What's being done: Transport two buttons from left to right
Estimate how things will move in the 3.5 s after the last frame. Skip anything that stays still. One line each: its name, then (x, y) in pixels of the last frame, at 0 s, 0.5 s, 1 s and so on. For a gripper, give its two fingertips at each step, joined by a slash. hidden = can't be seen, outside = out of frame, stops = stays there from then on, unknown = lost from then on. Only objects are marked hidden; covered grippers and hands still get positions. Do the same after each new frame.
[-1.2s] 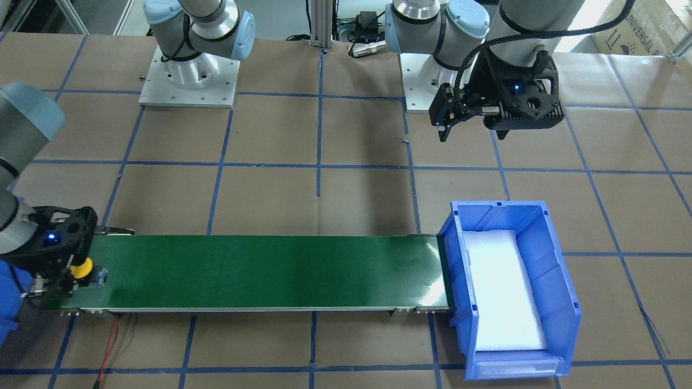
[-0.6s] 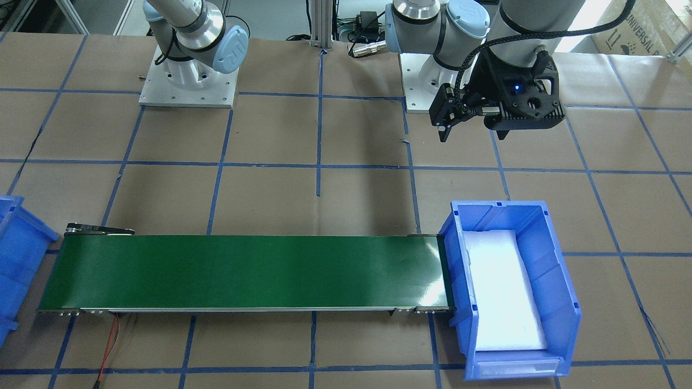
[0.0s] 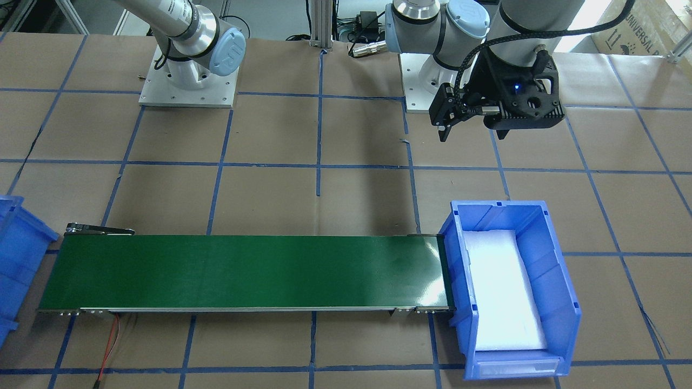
robot's right gripper: outside outside outside outside (58, 158)/(12, 204) (144, 159)/(88, 192) (178, 168)/(114, 182) (179, 169)/(115, 175)

